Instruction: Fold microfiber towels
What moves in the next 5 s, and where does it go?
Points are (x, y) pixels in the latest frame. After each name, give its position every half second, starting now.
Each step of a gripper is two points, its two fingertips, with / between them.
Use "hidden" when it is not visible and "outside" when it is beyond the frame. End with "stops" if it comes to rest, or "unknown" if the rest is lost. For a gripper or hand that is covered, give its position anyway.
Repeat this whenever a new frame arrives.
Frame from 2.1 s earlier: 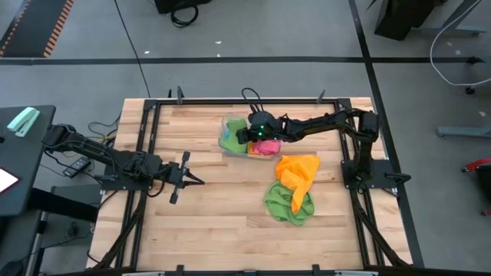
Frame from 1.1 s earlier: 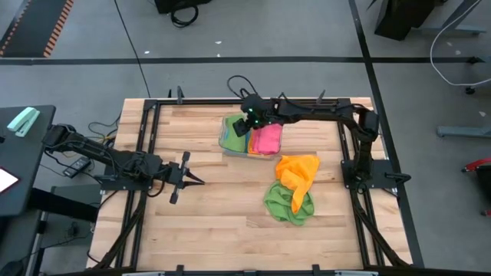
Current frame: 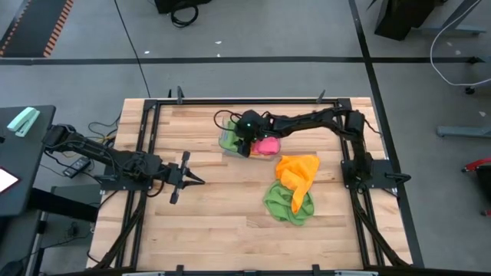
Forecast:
robot's left gripper: (205, 182)/(205, 184) (205, 183)/(205, 184) (205, 183)/(205, 184) (205, 183)/(205, 184) (205, 183)/(205, 184) (205, 183)/(205, 184) (204, 183)/(204, 184) (201, 169)/(201, 170) (198, 160)/(198, 160) (198, 156)/(198, 156) (198, 154)/(198, 156)
robot's right gripper: (235, 143)/(237, 135) (234, 133)/(237, 124) (240, 134)/(244, 126) (236, 130)/(240, 124) (235, 146)/(237, 139) (229, 138)/(232, 130) (228, 157)/(229, 148) (238, 163)/(239, 154) (254, 164)/(255, 155) (255, 159)/(257, 150) (253, 157)/(255, 148)

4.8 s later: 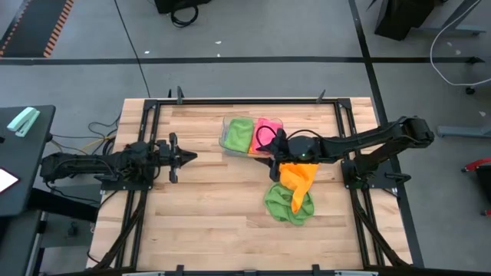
orange microfiber towel: (298, 177) (298, 177) (298, 177) (298, 177) (298, 177) (297, 178) (296, 179) (294, 180) (285, 185) (262, 188) (246, 186)
robot's left gripper: (198, 154)/(198, 156) (198, 155)/(198, 155) (198, 157)/(198, 158) (198, 165)/(198, 166) (198, 166)/(198, 167) (197, 162)/(197, 163) stops
robot's right gripper: (254, 158)/(256, 150) (252, 156)/(254, 147) (252, 163)/(254, 155) (254, 184)/(254, 175) (264, 195)/(265, 186) (285, 182)/(289, 174) (291, 183)/(294, 177) (294, 187)/(295, 187) (281, 187)/(281, 187) (263, 179)/(263, 179) (249, 175)/(249, 175)

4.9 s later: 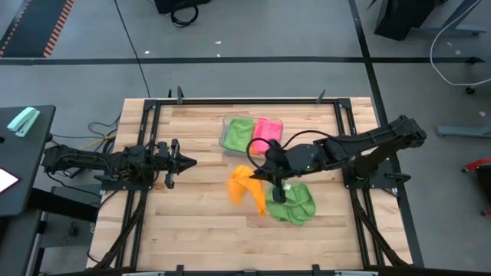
orange microfiber towel: (247, 188) (242, 179) (233, 176) (224, 173) (221, 172) (221, 172) (222, 172) (221, 172) (221, 167) (220, 160) (215, 151)
robot's left gripper: (197, 162)/(197, 163) (197, 160)/(196, 162) (197, 159)/(196, 162) (200, 161)/(199, 164) (205, 158)/(203, 169) (213, 159)/(212, 169) (214, 158)/(213, 165) (213, 160)/(213, 161) (213, 150)/(213, 150) (214, 140)/(214, 140) (209, 132)/(209, 132)
robot's right gripper: (250, 176)/(250, 176) (245, 169)/(245, 168) (230, 164)/(230, 164) (220, 164)/(221, 164) (220, 163)/(220, 162) (220, 163)/(220, 162) (221, 163)/(221, 163) (221, 164)/(222, 163) (230, 175)/(232, 164) (226, 178)/(226, 166) (224, 177)/(225, 163)

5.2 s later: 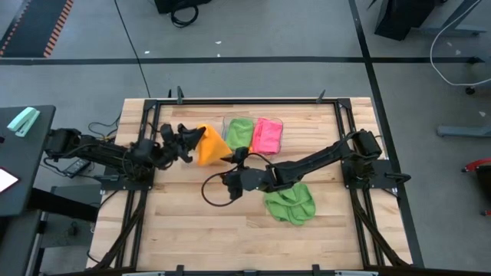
orange microfiber towel: (213, 147) (219, 160) (222, 173) (210, 182) (199, 189) (196, 193) (196, 195) (196, 195) (198, 195) (206, 201) (212, 204)
robot's left gripper: (207, 128)/(207, 129) (209, 129)/(209, 130) (223, 167)/(223, 168) (190, 195)/(190, 195) (170, 207)/(170, 207) (166, 212)/(166, 213) (166, 215)/(166, 216) (167, 215)/(167, 217) (176, 215)/(175, 217) (179, 214)/(179, 215) (181, 216)/(181, 217)
robot's right gripper: (220, 174)/(221, 159) (218, 171)/(219, 156) (229, 180)/(228, 163) (230, 187)/(226, 171) (221, 188)/(218, 173) (210, 183)/(206, 169) (206, 185)/(199, 172) (206, 185)/(199, 172) (219, 183)/(212, 171) (236, 194)/(229, 182) (233, 193)/(225, 181)

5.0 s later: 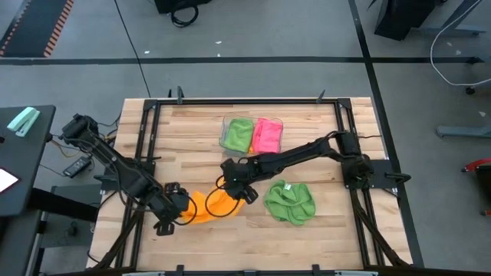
robot's right gripper: (233, 193)/(225, 181) (231, 194)/(222, 185) (228, 189)/(225, 186) (226, 185)/(225, 184) (228, 187)/(220, 181) (232, 186)/(222, 180) (228, 184)/(219, 179) (225, 183)/(217, 179) (224, 185)/(218, 180) (223, 184)/(218, 179) (234, 198)/(227, 191)

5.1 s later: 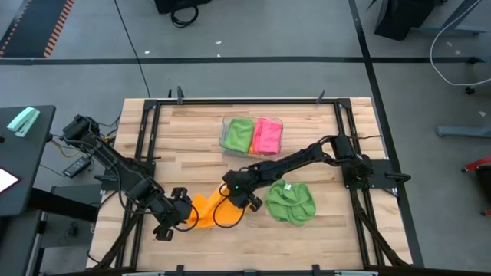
robot's right gripper: (237, 202)/(230, 195) (240, 212)/(233, 204) (228, 202)/(222, 192) (229, 199)/(221, 189) (231, 211)/(223, 200) (232, 210)/(225, 200) (235, 202)/(228, 193) (231, 197)/(224, 187) (230, 194)/(224, 186) (229, 190)/(226, 185) (228, 187)/(228, 187)

